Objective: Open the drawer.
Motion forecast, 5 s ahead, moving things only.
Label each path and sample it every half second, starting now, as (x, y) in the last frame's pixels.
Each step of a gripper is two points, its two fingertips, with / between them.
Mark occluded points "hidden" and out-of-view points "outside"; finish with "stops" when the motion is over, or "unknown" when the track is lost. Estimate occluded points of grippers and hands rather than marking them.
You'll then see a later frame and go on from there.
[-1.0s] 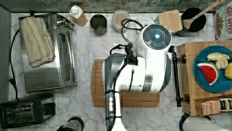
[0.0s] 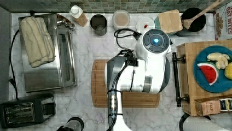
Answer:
wooden drawer with black handle: (205, 78) (205, 78) (205, 78) (205, 78) (205, 78) (205, 78) (205, 78) (205, 78) (203, 78) (197, 78) (189, 79)
gripper: (149, 65)/(132, 58) (161, 64)/(143, 61) (172, 67)/(154, 67) (182, 72)/(165, 72) (188, 72)/(171, 72) (185, 76)/(168, 76) (185, 75)/(169, 75) (184, 75)/(168, 74) (178, 77)/(163, 75) (171, 78)/(157, 77) (159, 78)/(144, 78)

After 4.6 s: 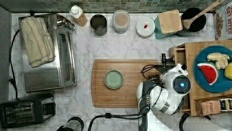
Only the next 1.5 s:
wooden drawer with black handle: (196, 79) (187, 79) (178, 80) (171, 81)
gripper: (169, 77)/(155, 77) (155, 78)/(141, 78) (143, 79)/(128, 81) (142, 80)/(128, 82)

